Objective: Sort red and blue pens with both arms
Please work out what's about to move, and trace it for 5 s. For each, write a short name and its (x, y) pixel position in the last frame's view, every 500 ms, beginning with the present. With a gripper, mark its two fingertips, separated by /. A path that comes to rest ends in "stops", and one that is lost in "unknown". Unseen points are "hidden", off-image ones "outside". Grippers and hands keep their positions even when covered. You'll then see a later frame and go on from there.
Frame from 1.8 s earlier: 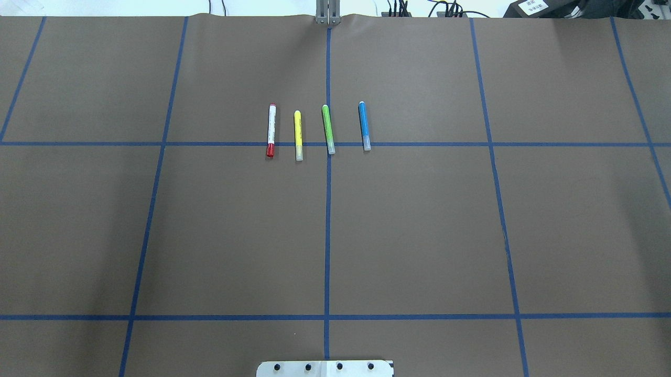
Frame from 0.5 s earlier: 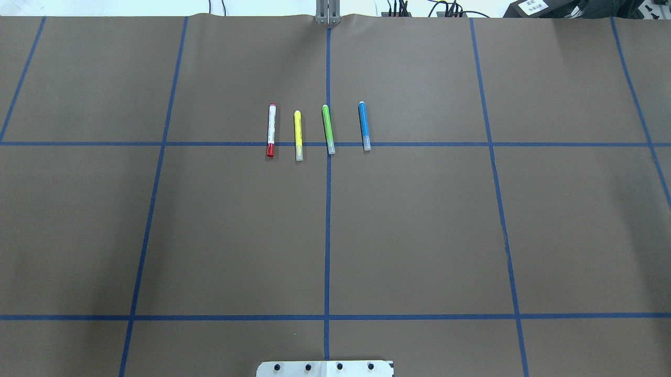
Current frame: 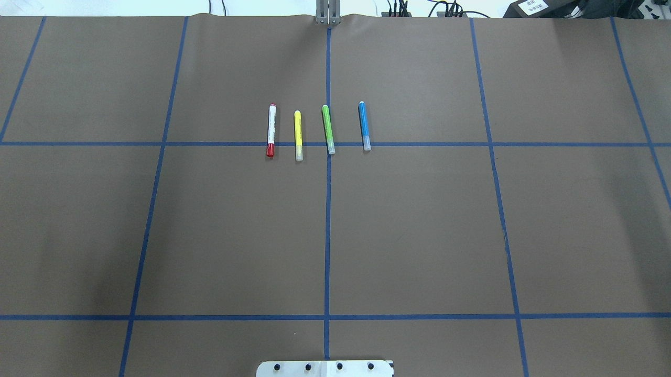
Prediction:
robot's left gripper: outside outside outside/(28, 94) (107, 120)/(145, 118) (186, 147)/(226, 147) (228, 142)/(267, 143) (258, 135)/(296, 138) (257, 135)/(292, 140) (254, 138)/(287, 142) (253, 140)/(283, 144) (258, 144)/(282, 146)
robot's right gripper: outside outside (670, 112)/outside (617, 108)/(658, 103) (609, 111)/(650, 105) stops

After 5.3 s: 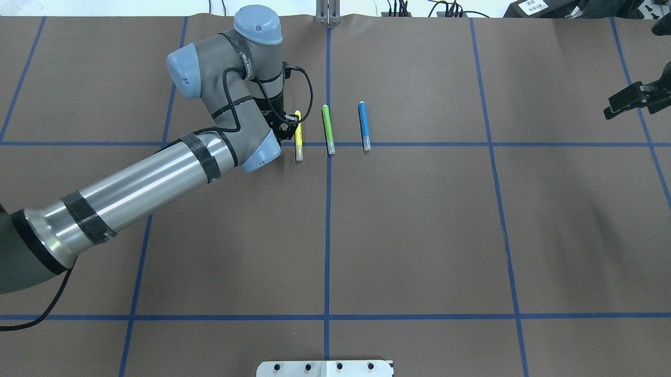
white marker with red cap: hidden hidden hidden hidden hidden hidden (249, 121) (160, 118) hidden hidden hidden
robot's left gripper: (263, 147)/(280, 149) (267, 149)/(279, 150) (267, 149)/(279, 150) (267, 150)/(278, 151) (270, 150)/(276, 150) (275, 144)/(282, 144) (252, 140)/(259, 141) (151, 140)/(159, 143) outside/(3, 169) outside outside

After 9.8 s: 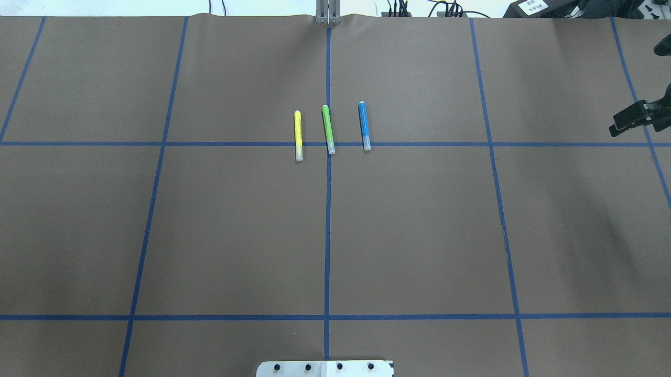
robot's right gripper: (613, 132)/(653, 127) (613, 132)/(654, 128) (613, 132)/(654, 127) (613, 132)/(654, 127) (614, 132)/(654, 127) (614, 133)/(655, 128) (614, 133)/(654, 128) (614, 133)/(654, 128) (611, 131)/(651, 125) (595, 114)/(635, 111) (531, 101)/(571, 103)

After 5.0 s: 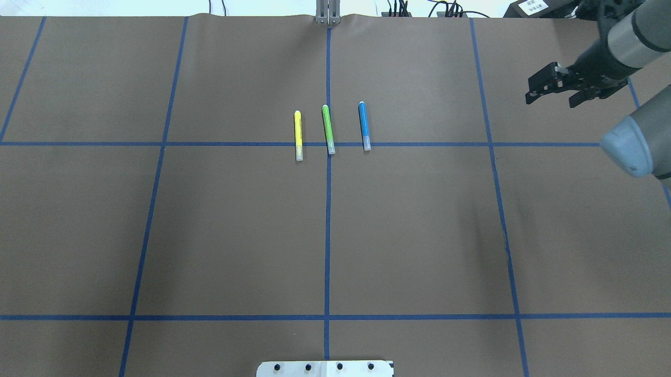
robot's right gripper: (525, 101)/(566, 104) (449, 111)/(491, 116) (387, 106)/(428, 111) (362, 101)/(402, 103) (359, 106)/(398, 105) (351, 122)/(388, 122) (346, 134)/(376, 135) (353, 142)/(372, 142) (356, 143)/(373, 143) stops

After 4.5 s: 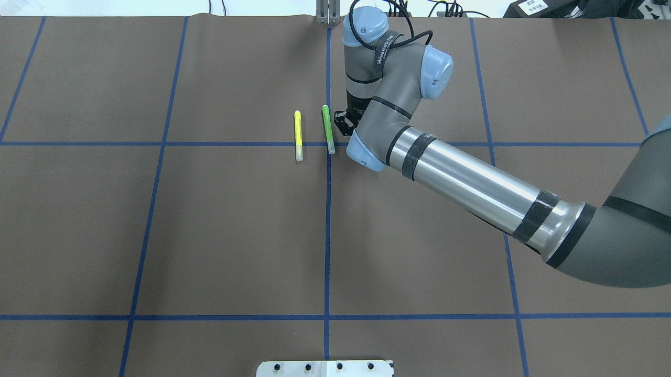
blue pen: hidden hidden hidden hidden hidden (386, 89) (417, 85) (456, 89) (536, 120) hidden hidden
robot's right gripper: (358, 144)/(374, 144) (360, 145)/(374, 145) (364, 145)/(371, 145) (358, 131)/(365, 131) (364, 121)/(372, 121) (372, 110)/(379, 110) (408, 116)/(415, 115) (453, 116)/(460, 115) (541, 149)/(549, 145) outside outside

